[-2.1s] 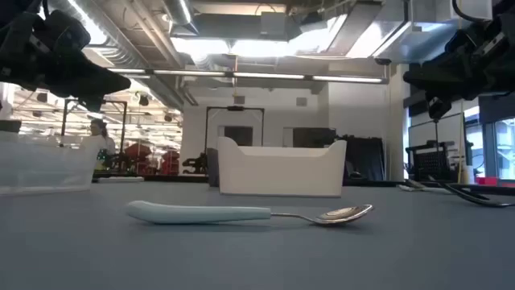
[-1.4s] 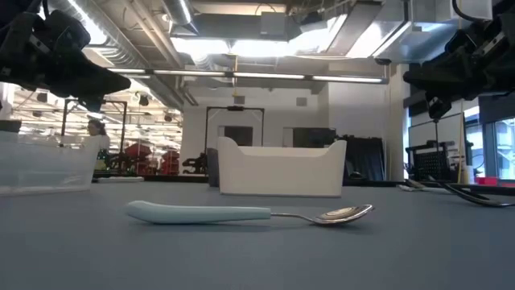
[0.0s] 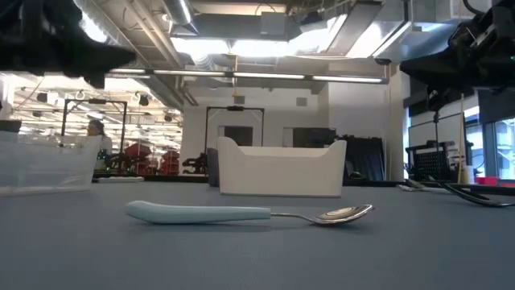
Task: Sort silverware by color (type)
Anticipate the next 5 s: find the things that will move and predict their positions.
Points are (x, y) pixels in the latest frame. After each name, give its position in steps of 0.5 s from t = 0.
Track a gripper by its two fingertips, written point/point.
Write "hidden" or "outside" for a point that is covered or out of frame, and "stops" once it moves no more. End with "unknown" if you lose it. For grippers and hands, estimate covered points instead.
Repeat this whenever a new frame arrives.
metal fork: (489, 199) (489, 199) (489, 199) (489, 199) (489, 199) (489, 199) (489, 199) (481, 185) (400, 106) (315, 81) (279, 77)
robot's left gripper: (136, 50)/(136, 50) (133, 19)/(133, 19) (146, 1)/(146, 1) outside stops
robot's right gripper: (402, 66)/(402, 67) (407, 54)/(407, 55) (409, 65)/(408, 65) (443, 83)/(443, 83) (513, 160)/(513, 160) outside outside (491, 182)/(490, 182) (382, 103)/(382, 103) (305, 77)/(305, 77) (273, 71)/(273, 71)

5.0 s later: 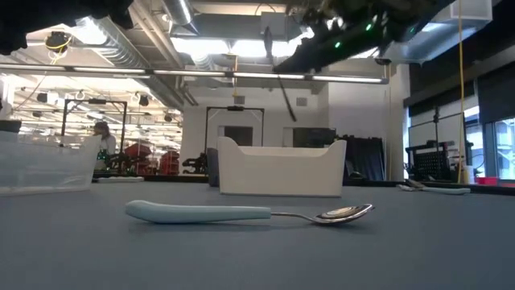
metal fork: (279, 77) (273, 102) (267, 128) (263, 143) hidden hidden hidden hidden hidden hidden hidden
robot's right gripper: (273, 71)/(273, 71) (258, 116)/(258, 116) (262, 140)/(263, 140) (265, 143)/(266, 143) (274, 107)/(279, 106) (357, 64)/(358, 66) (398, 119)/(403, 115) (420, 157)/(426, 152) (431, 174)/(436, 168) (431, 187)/(436, 181) (434, 189)/(437, 186)

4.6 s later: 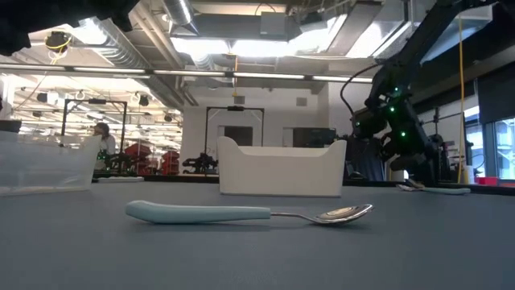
metal spoon: (425, 186) (425, 186) (425, 186) (424, 186) (407, 167) (383, 145) (342, 130) (309, 103) (286, 114) (277, 130) hidden
robot's right gripper: (433, 189)/(438, 183) (435, 190)/(438, 187) (434, 190)/(436, 187) (433, 194)/(433, 194) (424, 178)/(424, 178) (379, 141)/(379, 141) (340, 125)/(340, 125) (306, 96)/(306, 96) (283, 103)/(283, 103) (280, 126)/(280, 126) (277, 120)/(280, 120)

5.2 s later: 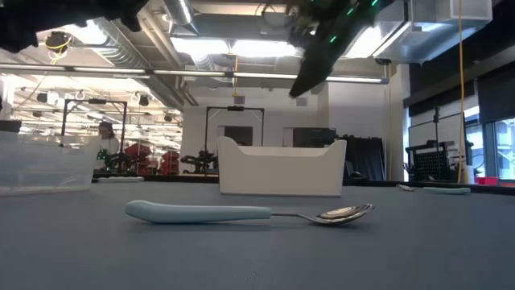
robot's left gripper: outside outside (267, 2)/outside outside outside outside outside outside outside outside outside
robot's right gripper: (292, 93)/(294, 95) (366, 83)/(360, 88) (451, 113)/(442, 120) outside outside outside outside outside outside outside outside

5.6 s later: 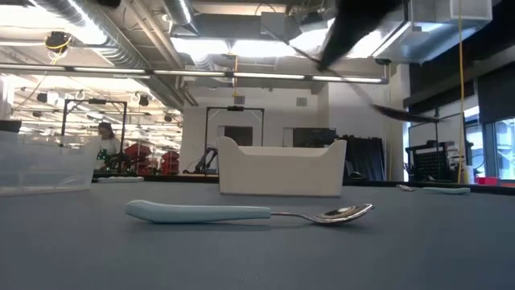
spoon with light blue handle: (249, 213) (249, 213) (249, 213) (249, 213) (249, 213) (249, 213) (249, 213) (249, 213) (249, 213) (267, 213) (281, 172)
metal spoon: (351, 82) (268, 86) (262, 109) (256, 131) hidden hidden hidden hidden hidden hidden hidden
robot's left gripper: outside (142, 43)/(127, 39) (154, 67)/(144, 64) (176, 62)/(170, 57) (196, 77)/(193, 73) (217, 61)/(213, 55) (262, 55)/(258, 43) (291, 153)/(292, 153) (254, 223)/(252, 229) (272, 227)/(271, 228) (316, 96)/(315, 95)
robot's right gripper: (318, 69)/(318, 70) (254, 75)/(254, 75) (242, 88)/(242, 88) (251, 127)/(251, 127) (257, 137)/(259, 134) (257, 82)/(256, 83) (310, 87)/(296, 91) (429, 53)/(384, 67) (487, 50)/(425, 69) (484, 50)/(423, 67) (492, 12)/(440, 31)

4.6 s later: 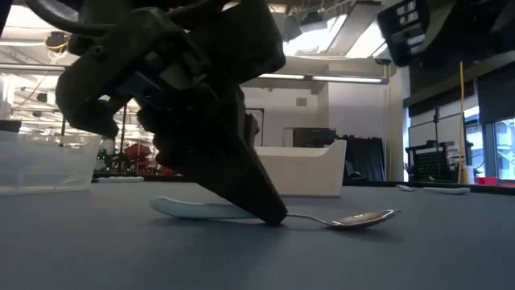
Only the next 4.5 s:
spoon with light blue handle: (272, 213) (283, 161) (294, 109) (285, 140) hidden hidden hidden hidden hidden hidden
robot's left gripper: (280, 215)/(279, 216) (318, 81)/(318, 80) (310, 84)/(310, 84) (286, 146)/(286, 147) (290, 142)/(290, 144) (274, 118)/(274, 120) (269, 122)/(268, 123) stops
robot's right gripper: (490, 44)/(430, 61) (463, 31)/(422, 43) (412, 64)/(389, 66) (365, 76)/(356, 72) (349, 89)/(342, 86) (353, 95)/(353, 93) (382, 136)/(387, 132) (406, 152)/(412, 150) (423, 179)/(429, 176) (429, 196)/(433, 193)

